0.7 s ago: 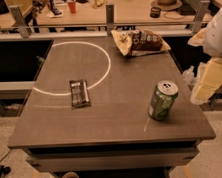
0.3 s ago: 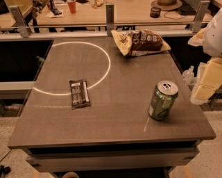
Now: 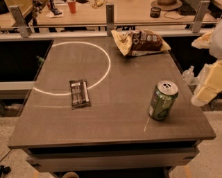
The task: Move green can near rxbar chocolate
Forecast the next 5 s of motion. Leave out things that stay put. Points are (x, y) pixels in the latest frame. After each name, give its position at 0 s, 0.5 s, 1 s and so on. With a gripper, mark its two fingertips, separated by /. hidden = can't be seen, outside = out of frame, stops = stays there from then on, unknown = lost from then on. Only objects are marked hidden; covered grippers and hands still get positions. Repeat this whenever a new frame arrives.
green soda can: (163, 101) (163, 101) (163, 101) (163, 101) (163, 101) (163, 101) (163, 101) (162, 101) (160, 103) (157, 103) (150, 96)
white and yellow robot gripper: (193, 44)/(196, 103) (193, 65)/(190, 118) (198, 74)/(192, 127) (205, 78)/(199, 135) (212, 82)/(205, 142) (194, 81)/(187, 138) (178, 80)/(171, 135) (164, 80)/(158, 128) (156, 85)/(151, 117) (149, 87)/(145, 107) (142, 80)/(138, 100)

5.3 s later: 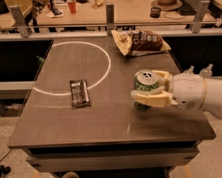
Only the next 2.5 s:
green soda can: (145, 90) (129, 85) (113, 79) (106, 80) (99, 81) (95, 81)
white and yellow robot gripper: (137, 75)/(132, 94) (122, 70)/(116, 88) (107, 65)/(101, 83) (100, 65)/(94, 83) (93, 66)/(87, 83) (89, 66)/(82, 83)

